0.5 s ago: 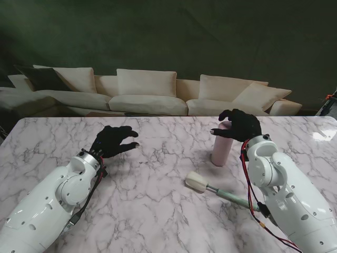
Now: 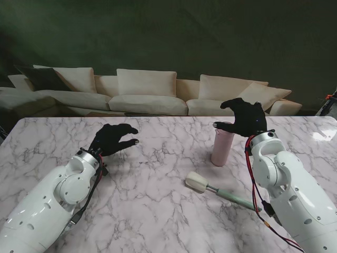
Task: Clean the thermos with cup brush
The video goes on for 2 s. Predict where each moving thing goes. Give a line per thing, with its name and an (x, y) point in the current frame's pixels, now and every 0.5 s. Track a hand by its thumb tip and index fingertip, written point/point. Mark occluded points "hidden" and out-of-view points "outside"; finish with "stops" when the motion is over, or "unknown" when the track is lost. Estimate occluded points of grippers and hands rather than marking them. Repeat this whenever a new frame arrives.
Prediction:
left robot hand: (138, 141)/(137, 132) (138, 135)/(138, 113) (141, 142)/(141, 126) (137, 147)/(137, 136) (134, 150)/(133, 139)
right robot hand: (213, 125)/(221, 107) (183, 124)/(186, 92) (155, 149)/(153, 125) (169, 153)/(168, 135) (174, 154)/(172, 138)

